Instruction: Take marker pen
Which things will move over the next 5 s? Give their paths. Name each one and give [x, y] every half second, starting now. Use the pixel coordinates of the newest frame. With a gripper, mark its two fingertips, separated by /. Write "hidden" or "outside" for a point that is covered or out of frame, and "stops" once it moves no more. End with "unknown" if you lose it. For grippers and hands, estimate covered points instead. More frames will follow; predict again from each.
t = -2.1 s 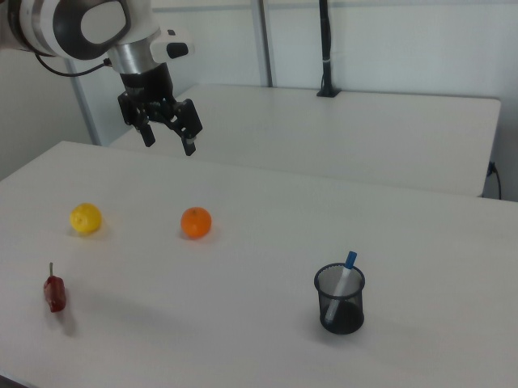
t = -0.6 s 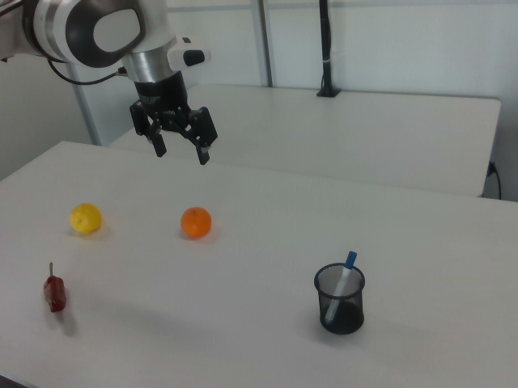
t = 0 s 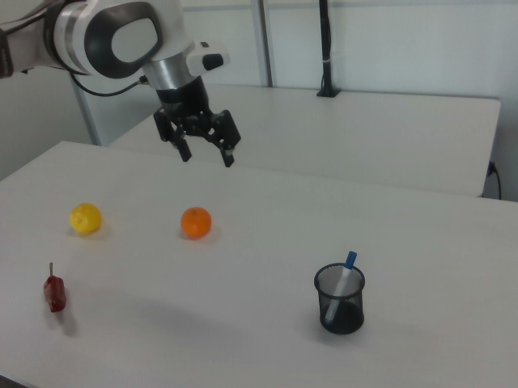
blue and white marker pen: [341, 288] [341, 288] [341, 288] [341, 288] [341, 288] [344, 279] [348, 269] [352, 259] [322, 228] [285, 195] [231, 205]
gripper: [230, 164]/[191, 159] [293, 166]/[255, 160] [351, 211]/[316, 202] [356, 243]/[332, 236] [361, 251]/[338, 244] [364, 261]/[343, 255] [360, 262]/[353, 260] [367, 234]/[360, 232] [361, 187]/[354, 186] [297, 163]/[291, 161] [218, 159]/[212, 157]

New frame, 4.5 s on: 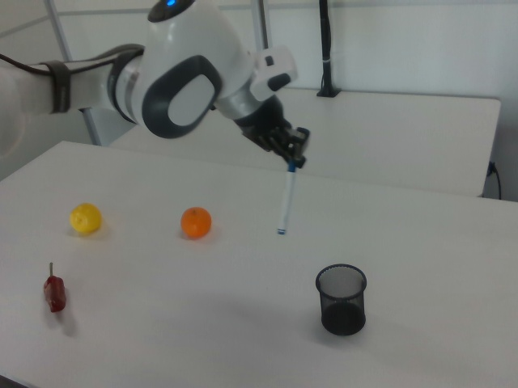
blue and white marker pen: [287, 195] [234, 204] [181, 214] [135, 223] [141, 230] [147, 236] [151, 241] [151, 242] [150, 242] [143, 240] [143, 240]
gripper: [301, 163]/[294, 162] [222, 159]/[216, 157] [163, 174]/[158, 172] [150, 201]/[145, 200] [157, 211]/[152, 209] [166, 214]/[161, 212] [175, 221]/[156, 216] [182, 210]/[154, 201] [171, 184]/[141, 175] [157, 171]/[125, 161] [152, 165]/[121, 153]

